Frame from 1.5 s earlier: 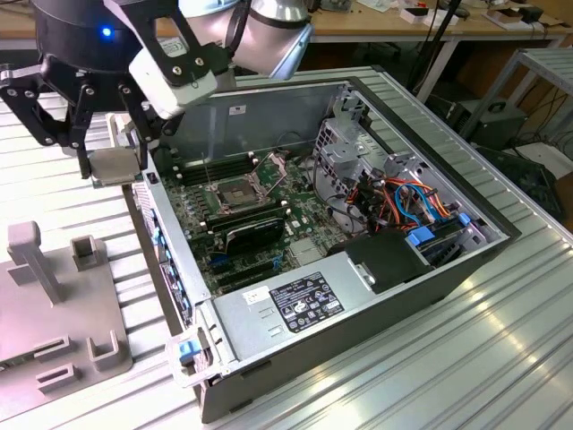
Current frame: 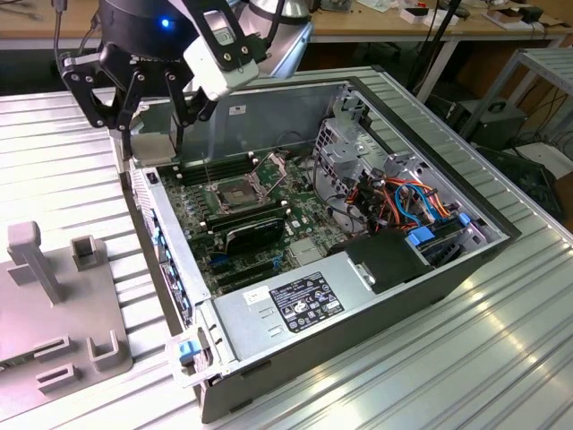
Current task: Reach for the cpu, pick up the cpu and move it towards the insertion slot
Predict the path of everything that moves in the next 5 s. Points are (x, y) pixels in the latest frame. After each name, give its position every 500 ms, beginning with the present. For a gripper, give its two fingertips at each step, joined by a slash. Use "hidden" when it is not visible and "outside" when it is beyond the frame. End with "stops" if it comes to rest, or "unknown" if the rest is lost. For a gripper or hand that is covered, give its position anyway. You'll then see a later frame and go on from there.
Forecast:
square silver CPU: (153, 149) (163, 147) (181, 142) (189, 141) (191, 139) (194, 138) (195, 138) (196, 138) (198, 137) (202, 133) (207, 128)
gripper: (175, 155)/(133, 160) (185, 152)/(144, 156) (204, 147)/(165, 150) (208, 146)/(170, 149) (211, 144)/(173, 147) (214, 143)/(177, 147) (214, 143)/(177, 147) (214, 143)/(177, 147) (216, 142)/(179, 146) (225, 139)/(190, 143) (226, 133)/(192, 137)

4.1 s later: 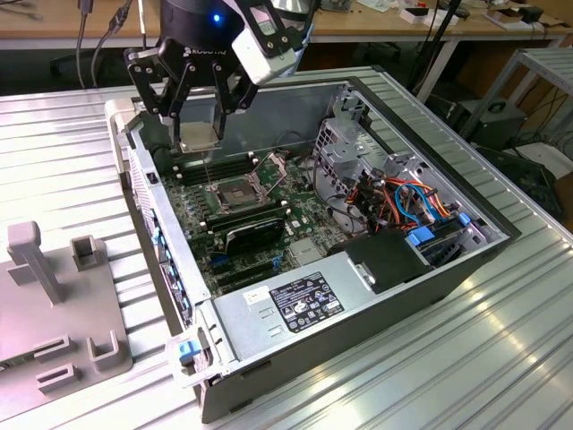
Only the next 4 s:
square silver CPU: (198, 137) (203, 132) (208, 126) (218, 123) (226, 121) (228, 119) (234, 118) stops
gripper: (218, 142)/(181, 145) (227, 138)/(192, 142) (226, 132)/(193, 135) (232, 129)/(200, 133) (241, 125)/(211, 129) (241, 125)/(211, 129) (247, 123)/(218, 127) (251, 121)/(223, 125) (252, 123)/(224, 127)

